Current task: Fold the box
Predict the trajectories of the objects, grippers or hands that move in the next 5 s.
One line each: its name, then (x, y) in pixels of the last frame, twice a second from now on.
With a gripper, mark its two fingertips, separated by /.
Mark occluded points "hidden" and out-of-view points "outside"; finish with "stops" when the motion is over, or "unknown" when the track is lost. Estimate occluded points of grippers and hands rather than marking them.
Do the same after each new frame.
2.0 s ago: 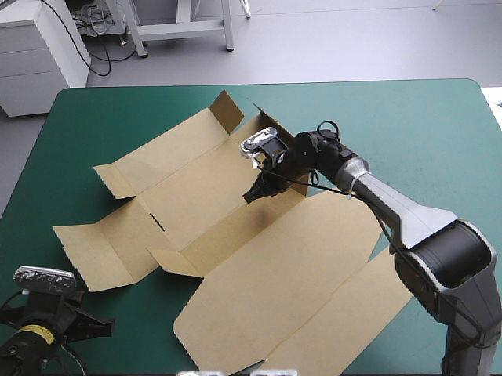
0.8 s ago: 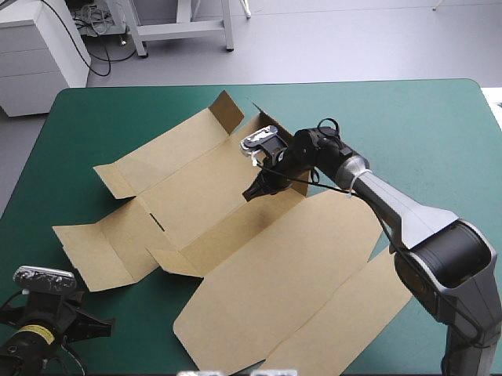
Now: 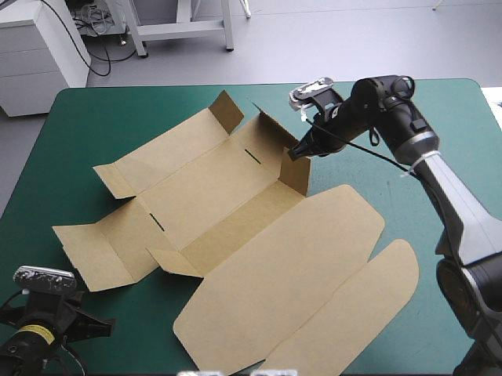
right gripper: (289, 152)/(293, 160) (308, 144)/(313, 152) (312, 142)/(317, 151) (313, 140)/(317, 149) (312, 135)/(317, 145) (313, 132)/(321, 145) (313, 129)/(323, 144) (305, 128)/(317, 145) (296, 126)/(308, 142) (290, 134)/(301, 149) (285, 147)/(296, 162)

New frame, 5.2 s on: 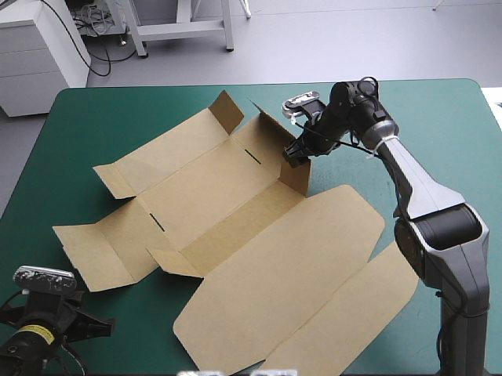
brown cardboard box: (253, 237) (253, 237) (254, 237) (254, 237) (246, 235) (220, 260) (216, 262) (212, 264) stops
right gripper: (284, 151)/(294, 166) (278, 162)/(287, 176) (277, 163)/(288, 172) (278, 163)/(285, 170) (268, 158)/(272, 164) (219, 179)/(223, 183) (213, 183)/(217, 187) (209, 185)/(213, 189) (206, 186)/(210, 191) (220, 172)/(225, 183) (267, 148)/(272, 159)

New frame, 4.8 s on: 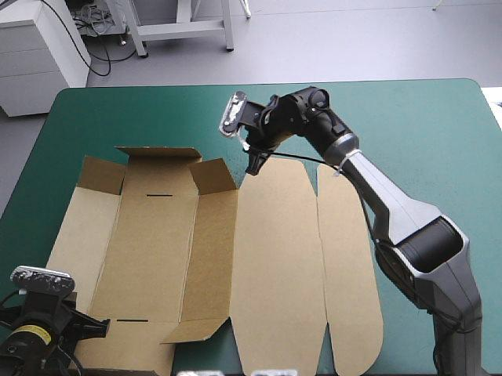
left gripper: (109, 321)/(105, 334) (109, 321)/(105, 334) (109, 321)/(105, 334) (110, 312)/(106, 325) (113, 251)/(111, 262) (117, 190)/(115, 199) (71, 171)/(71, 179) outside outside outside outside
right gripper: (250, 155)/(255, 168) (296, 136)/(302, 143) (363, 170)/(366, 178) (394, 240)/(397, 250) (394, 246)/(397, 257) (394, 251)/(397, 263) stops

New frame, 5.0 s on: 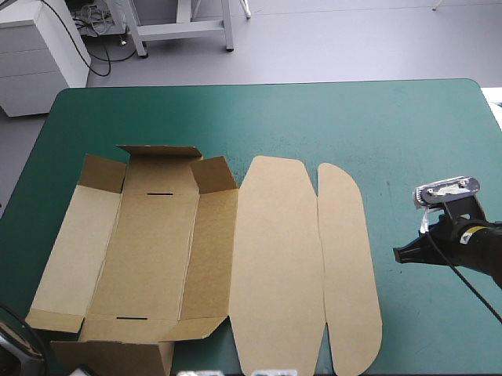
brown cardboard box: (209, 263) (209, 263) (209, 263) (209, 263) (210, 263) (211, 263) (213, 263) (214, 256) (237, 246) (263, 247) (275, 253)
left gripper: outside (35, 244)/(34, 251) (47, 250)/(46, 257) (74, 258)/(70, 267) (96, 259)/(89, 267) (100, 259)/(92, 266) (95, 261)/(87, 266) (95, 244)/(88, 249) (132, 199)/(127, 201) (180, 176)/(176, 172) (214, 170)/(212, 165)

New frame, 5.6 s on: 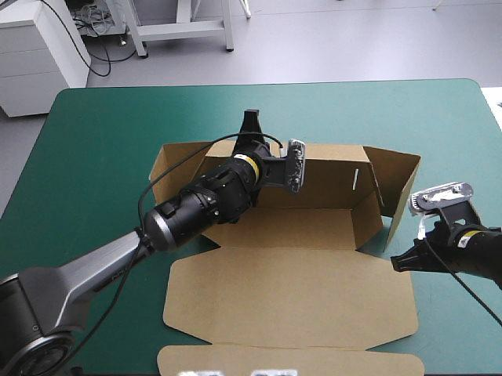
left gripper: (256, 163)/(256, 157) (268, 176)/(269, 168) (267, 182)/(267, 174) (266, 185)/(267, 177) (266, 185)/(267, 177) (265, 185)/(266, 177) (265, 185)/(266, 177) (265, 185)/(266, 177) (265, 184)/(265, 176) (263, 182)/(263, 172) (262, 182)/(263, 171)
right gripper: (391, 258)/(395, 270) (393, 264)/(397, 276) (397, 268)/(401, 281) (394, 261)/(400, 276) (387, 247)/(395, 271) (377, 223)/(391, 250) (392, 151)/(403, 172) (379, 124)/(390, 143) (373, 136)/(385, 155) (374, 144)/(386, 163) (383, 149)/(394, 169)

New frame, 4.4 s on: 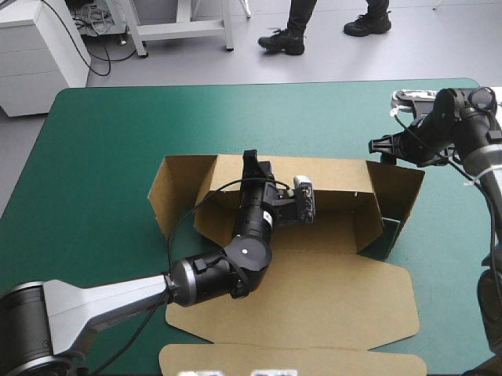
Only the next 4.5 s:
brown cardboard box: (289, 265) (284, 264) (280, 263) (276, 262) (276, 263) (272, 264) stops
right gripper: (373, 143)/(384, 162) (381, 149)/(393, 168) (390, 154)/(402, 173) (398, 159)/(410, 179) (395, 164)/(405, 184) (390, 201)/(404, 220) (359, 237)/(375, 256) (355, 242)/(372, 264) (339, 234)/(357, 258) (342, 213)/(349, 237)

